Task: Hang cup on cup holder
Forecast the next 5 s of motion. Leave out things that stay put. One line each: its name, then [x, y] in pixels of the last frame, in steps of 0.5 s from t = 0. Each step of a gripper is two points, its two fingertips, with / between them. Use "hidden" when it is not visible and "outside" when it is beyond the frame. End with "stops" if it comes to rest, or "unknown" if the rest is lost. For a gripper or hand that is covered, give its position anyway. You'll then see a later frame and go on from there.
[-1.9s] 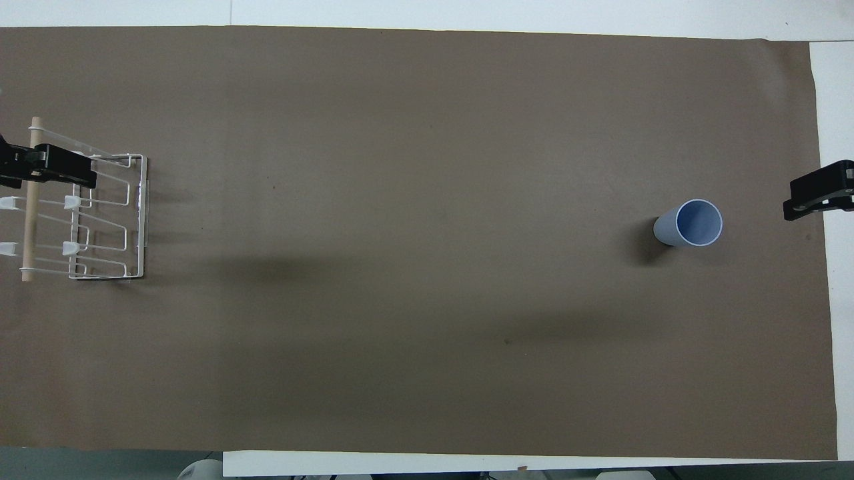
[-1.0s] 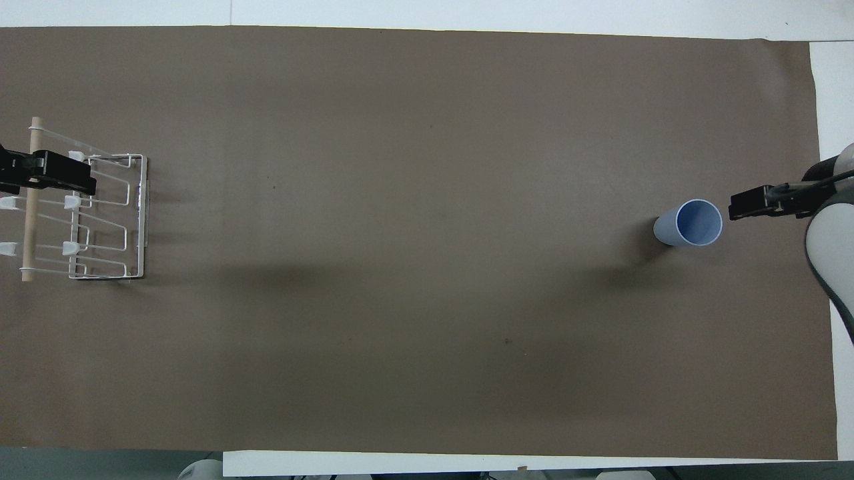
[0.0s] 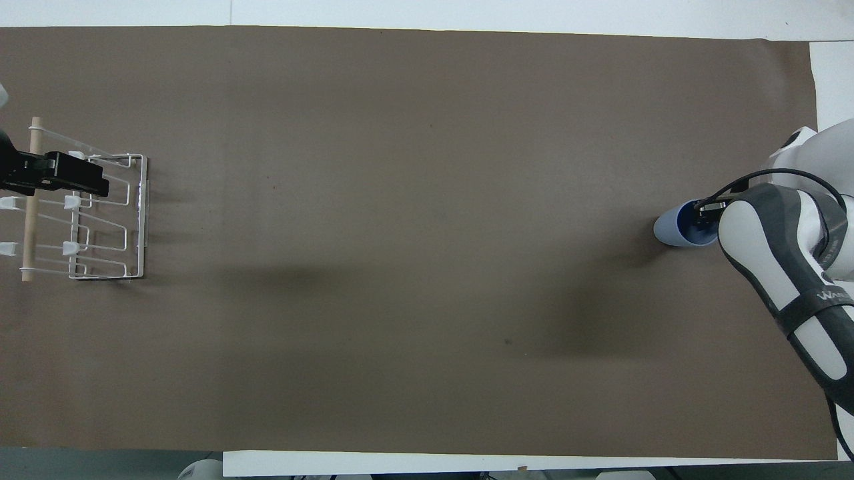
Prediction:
light blue cup: [689, 224] [686, 221] [658, 215] [493, 189] [378, 188] [344, 197] [343, 199] [343, 199] [344, 198] [344, 198] [296, 197]
robot's left gripper: [100, 187]/[31, 186] [99, 188]/[30, 188] [98, 189]/[29, 189] [126, 202]/[60, 216] [262, 151]/[234, 214] [299, 145]/[291, 214] [318, 161]/[309, 228] [340, 157]/[336, 224] [350, 167]/[347, 222] [351, 170]/[349, 224] [300, 176]/[294, 228]
robot's right gripper: [717, 218]/[691, 220] [703, 221]/[701, 221] [674, 218]/[672, 218] [524, 191]/[523, 189] [395, 208]/[394, 205] [358, 222]/[357, 220] [359, 221]/[358, 219] [360, 221]/[359, 218] [363, 219]/[361, 216] [377, 216]/[366, 191] [513, 191]/[490, 146]

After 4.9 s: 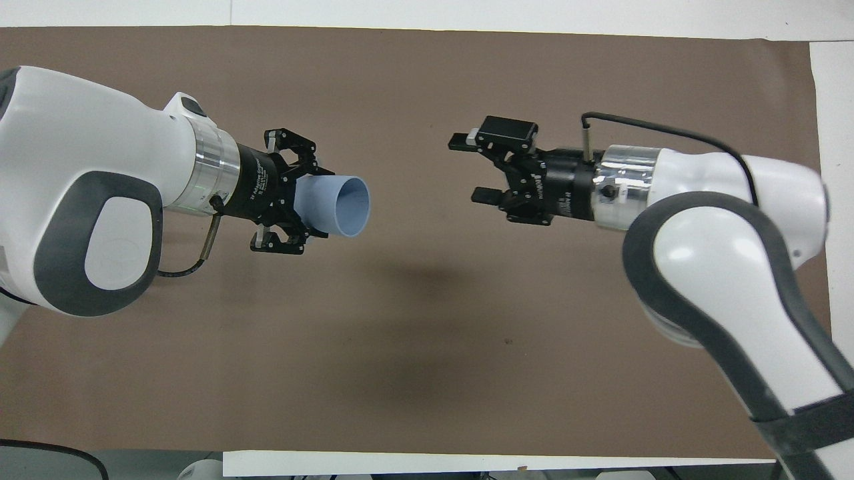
light blue cup: [328, 204] [189, 174] hidden hidden hidden hidden hidden hidden hidden [100, 163] [100, 163]
robot's left gripper: [325, 177]/[319, 229] [189, 158]/[176, 207] [27, 95]/[0, 144] [22, 86]/outside [40, 108]/[19, 152] [47, 117]/[29, 161] [57, 122]/[41, 166] [67, 126]/[51, 168] [58, 118]/[37, 170] [7, 89]/outside [46, 123]/outside
robot's right gripper: [475, 193]/[455, 146] [659, 187]/[614, 162] [829, 211]/[752, 200] outside/[779, 211] outside/[787, 213] stops

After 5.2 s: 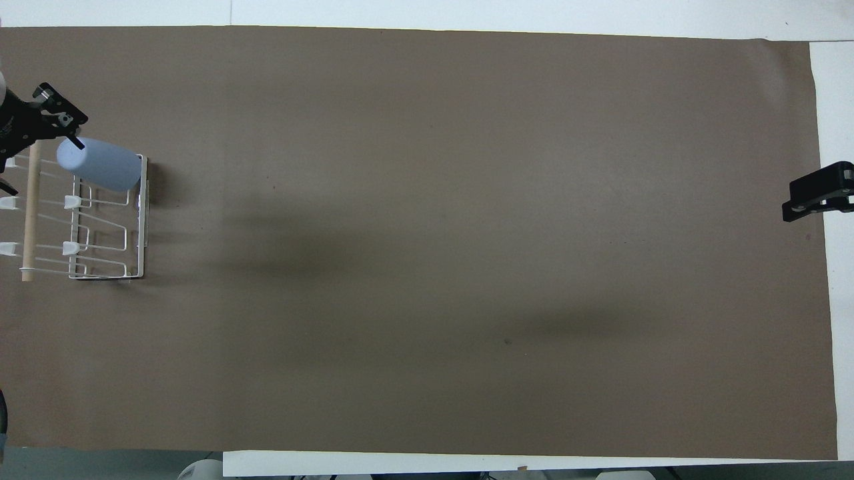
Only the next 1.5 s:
robot's left gripper: [72, 144]/[9, 186] [85, 174]/[11, 188] [42, 165]/outside [54, 168]/outside

